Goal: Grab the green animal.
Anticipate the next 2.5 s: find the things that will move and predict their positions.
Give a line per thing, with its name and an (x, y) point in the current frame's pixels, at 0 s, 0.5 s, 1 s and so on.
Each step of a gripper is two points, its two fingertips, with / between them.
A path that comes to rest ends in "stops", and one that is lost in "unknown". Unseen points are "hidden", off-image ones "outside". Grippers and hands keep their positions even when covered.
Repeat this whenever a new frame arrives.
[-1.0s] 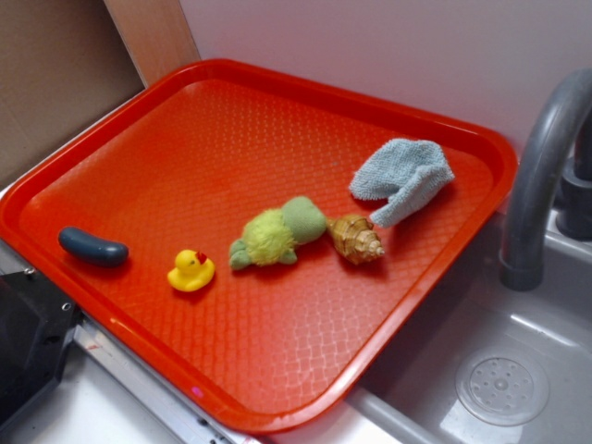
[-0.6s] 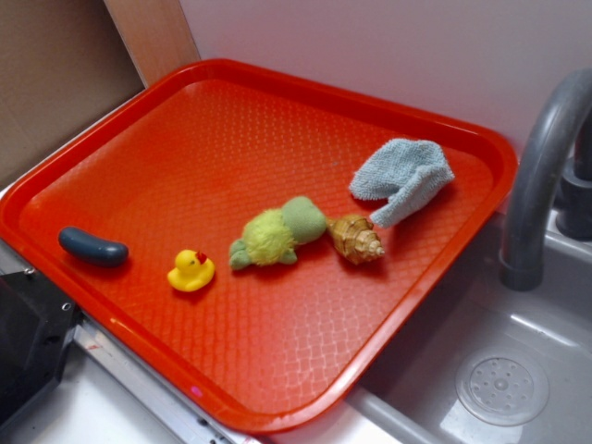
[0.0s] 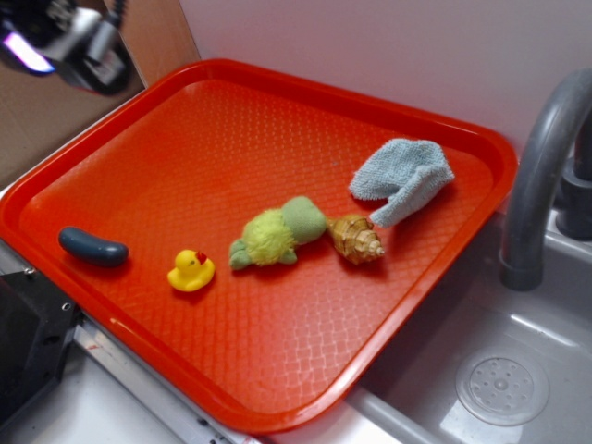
green plush animal: (277, 233) (277, 233) (278, 234) (273, 221) (261, 198) (252, 179)
robot's right gripper: (74, 65)/(124, 82) (202, 130)/(241, 161) (261, 215)/(297, 256) (272, 237)/(308, 277) (270, 235)/(300, 267) (234, 167)/(268, 194)

